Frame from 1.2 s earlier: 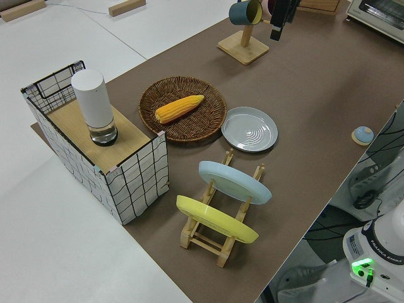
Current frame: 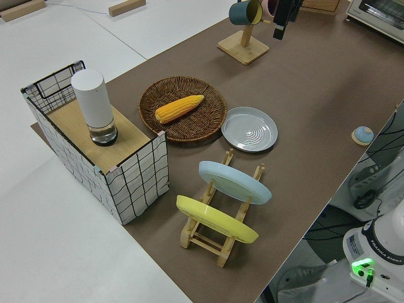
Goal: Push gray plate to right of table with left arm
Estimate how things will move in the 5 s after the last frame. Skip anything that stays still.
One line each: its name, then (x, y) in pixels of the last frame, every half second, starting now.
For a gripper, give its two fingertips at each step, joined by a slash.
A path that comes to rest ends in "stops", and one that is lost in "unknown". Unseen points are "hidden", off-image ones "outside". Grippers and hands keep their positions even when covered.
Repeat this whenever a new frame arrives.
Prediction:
gray plate: (249, 129) (249, 129) (249, 129) (249, 129) (249, 129) (249, 129) (249, 129) (250, 129) (250, 128) (256, 125) (264, 122)
black robot gripper: (278, 38)/(292, 21) (279, 49)/(293, 31) (280, 60)/(294, 42) (266, 88)/(279, 69) (252, 117)/(265, 97) (246, 131)/(258, 113) (241, 144)/(253, 127) (239, 150)/(249, 137) (241, 151)/(246, 144) (245, 147)/(248, 143) (252, 140)/(253, 136)

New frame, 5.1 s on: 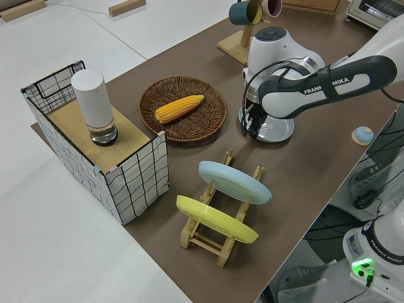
gray plate: (266, 121) (290, 106) (302, 95) (313, 86) (323, 77) (327, 70) (331, 65) stops
black robot gripper: (253, 138)/(255, 134) (278, 121)/(280, 118) (293, 111)/(295, 107) (306, 102)/(308, 99) (318, 94)/(320, 91) (323, 87)/(325, 84) (327, 81)/(330, 78) (325, 82)/(332, 73) (321, 82)/(331, 68) (298, 74)/(311, 59) (273, 74)/(289, 58)

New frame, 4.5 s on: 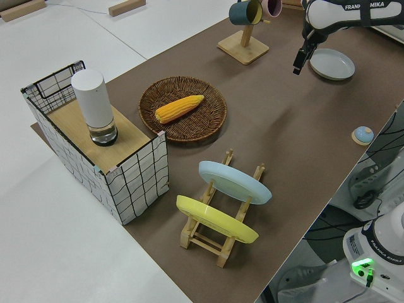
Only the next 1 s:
black robot gripper: (296, 73)/(309, 58) (271, 74)/(288, 58) (262, 65)/(282, 50)

